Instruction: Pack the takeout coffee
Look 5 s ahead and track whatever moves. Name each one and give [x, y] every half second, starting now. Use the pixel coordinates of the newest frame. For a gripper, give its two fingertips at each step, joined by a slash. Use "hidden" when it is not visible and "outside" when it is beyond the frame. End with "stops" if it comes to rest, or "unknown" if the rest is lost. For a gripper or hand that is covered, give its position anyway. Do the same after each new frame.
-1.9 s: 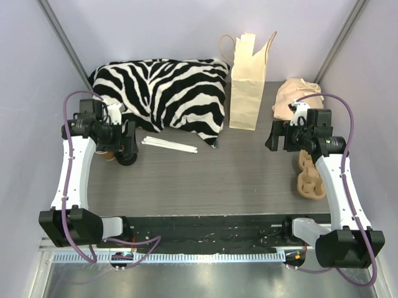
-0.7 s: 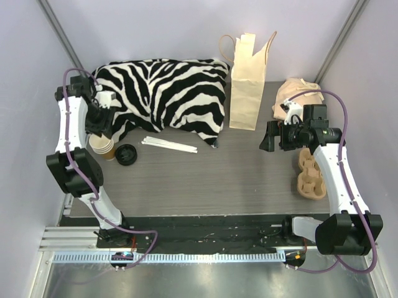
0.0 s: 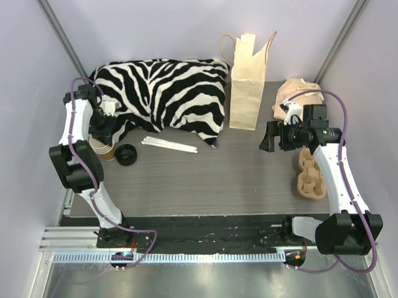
brown paper cup: [102, 145] [101, 147] [97, 146] [97, 150] [97, 153] [98, 157] [99, 160] [101, 163] [102, 167] [100, 169] [101, 171]
stack of paper cups: [103, 148] [103, 150] [100, 148] [101, 153] [100, 156] [101, 160] [103, 163] [105, 165] [106, 168] [104, 171] [105, 174]
robot's left gripper: [108, 144]/[112, 145] [108, 144]/[108, 144] [101, 139]/[101, 139] [101, 149]/[101, 149] [99, 148]/[99, 148] [102, 157]/[103, 157] [105, 155]/[105, 155] [107, 159]/[107, 159] [107, 163]/[108, 163] [107, 165]/[107, 165] [108, 167]/[108, 167]
robot's right gripper: [261, 147]/[279, 144] [260, 147]/[279, 144] [260, 147]/[279, 144] [257, 147]/[275, 144] [229, 144]/[242, 137] [167, 139]/[179, 135] [130, 139]/[132, 141] [114, 150]/[116, 152] [112, 156]/[114, 158] [108, 161]/[111, 163] [108, 162]/[111, 164]

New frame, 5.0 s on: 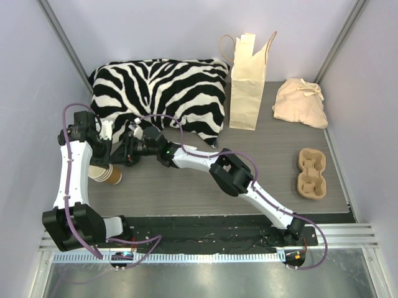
brown paper cup: [101, 171] [100, 171] [98, 170] [93, 162] [83, 144] [125, 145] hidden hidden hidden [202, 175] [202, 175]
robot's left gripper: [108, 167]/[108, 167] [107, 166]/[107, 166] [106, 164]/[106, 164] [101, 159]/[102, 159] [87, 140]/[87, 140] [125, 136]/[126, 137] [185, 173]/[185, 173] [205, 182]/[205, 182] [202, 178]/[205, 195] [171, 137]/[187, 152] [119, 146]/[140, 148]
robot's right gripper: [108, 162]/[111, 164] [107, 162]/[110, 164] [107, 163]/[110, 164] [110, 167]/[113, 168] [110, 159]/[117, 159] [152, 124]/[159, 123] [212, 144]/[222, 136] [244, 136]/[258, 131] [243, 138]/[257, 134] [241, 135]/[255, 128] [217, 143]/[229, 136]

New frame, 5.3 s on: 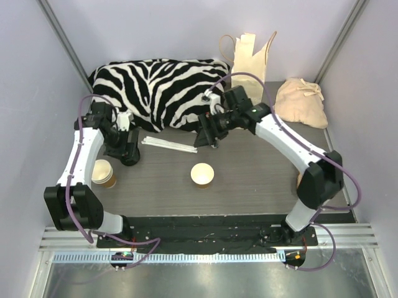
robot's left gripper: [121, 158]/[138, 158] [128, 155]/[137, 156] [133, 155]/[142, 156] [137, 155]/[141, 155] [139, 154]/[139, 154] [141, 151]/[141, 151] [138, 152]/[139, 152] stops
robot's right gripper: [196, 145]/[207, 139] [169, 139]/[178, 138] [162, 140]/[171, 140] [162, 141]/[171, 141] [161, 143]/[170, 143] [158, 147]/[163, 148] [148, 151]/[153, 151] [145, 147]/[148, 147] [141, 151]/[144, 152] stops

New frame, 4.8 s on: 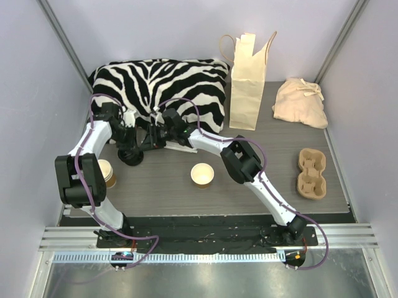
black cup lid: [129, 154] [131, 154] [131, 154] [128, 153] [123, 148] [121, 143] [159, 142] [189, 161] [187, 181] [184, 187] [203, 135]
robot's left gripper: [138, 152]/[139, 152] [139, 153]/[141, 153] [140, 153]/[141, 153] [138, 151]/[139, 151] [134, 150]/[134, 150] [131, 144]/[131, 144] [160, 139]/[160, 140] [191, 164]/[191, 164] [189, 185]/[189, 185] [188, 188]/[188, 189] [154, 124]/[161, 124]
robot's right gripper: [140, 151]/[143, 151] [140, 152]/[144, 152] [141, 152]/[144, 152] [141, 152]/[144, 152] [140, 152]/[146, 152] [140, 143]/[147, 142] [193, 112]/[201, 108] [213, 156]/[216, 128] [198, 189]/[190, 168] [193, 186]/[190, 180] [208, 139]/[212, 135]

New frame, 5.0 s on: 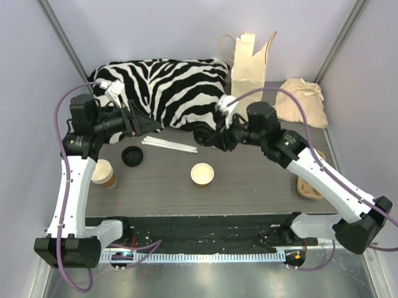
black cup lid: [203, 135] [203, 136] [203, 138] [203, 139] [205, 141] [199, 151] [198, 169] [199, 172] stops
robot's left gripper: [154, 124]/[161, 124] [169, 135]/[180, 135] [177, 136]/[185, 137] [188, 139]/[194, 139] [194, 141]/[195, 141] [190, 146]/[190, 146] [191, 162]/[191, 162] [193, 165]/[194, 165] stops
robot's right gripper: [207, 142]/[210, 137] [205, 138]/[207, 139] [203, 138]/[206, 139] [204, 142]/[206, 143] [204, 145]/[206, 146] [208, 145]/[217, 149] [217, 148]/[229, 152] [220, 157]/[233, 159] [219, 164]/[231, 166] stops

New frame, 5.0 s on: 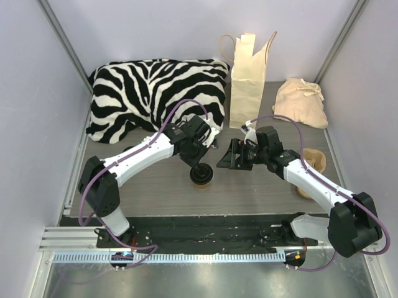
brown paper cup: [202, 176] [206, 175] [209, 174] [212, 172] [205, 161] [205, 157] [207, 157] [218, 141] [215, 163] [207, 156] [205, 155]
black cup lid: [201, 174] [205, 168] [207, 166] [210, 162] [199, 152] [181, 136] stops
robot's left gripper: [196, 166]/[196, 166] [200, 159]/[200, 159] [200, 161]/[200, 161] [204, 163]/[204, 163] [206, 163]/[206, 163] [178, 140]/[189, 141] [198, 151]/[206, 153] [205, 147]/[205, 147] [205, 163]/[205, 163] [199, 157]/[198, 159] [212, 142]/[209, 158]
robot's right gripper: [218, 165]/[229, 167] [219, 165]/[230, 167] [218, 166]/[228, 169] [219, 170]/[230, 172] [222, 172]/[230, 173] [215, 160]/[224, 162] [214, 162]/[223, 164] [227, 153]/[235, 156] [247, 145]/[255, 150] stops

